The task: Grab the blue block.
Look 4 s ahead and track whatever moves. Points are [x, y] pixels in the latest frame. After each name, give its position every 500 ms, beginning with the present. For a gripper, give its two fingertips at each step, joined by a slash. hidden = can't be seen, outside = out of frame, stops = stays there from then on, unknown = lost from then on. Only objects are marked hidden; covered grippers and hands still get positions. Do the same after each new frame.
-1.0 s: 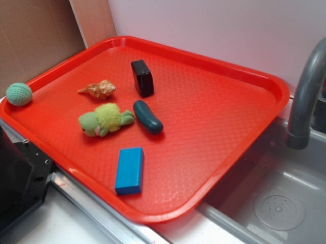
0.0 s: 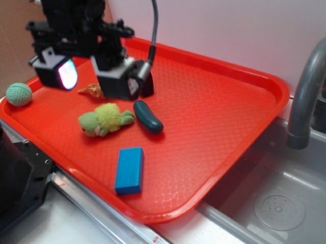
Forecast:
blue block: [129, 171] [129, 171] [129, 171] [129, 171] [127, 170] [126, 170] [125, 171] [68, 73] [37, 18]
robot's right gripper: [72, 93]/[119, 101] [77, 99]/[131, 94] [80, 112]/[133, 108] [85, 174]/[135, 178] [100, 173]/[147, 179] [110, 179]/[156, 186] [114, 178]/[147, 185] [59, 74]/[87, 87] [38, 22]/[61, 32]

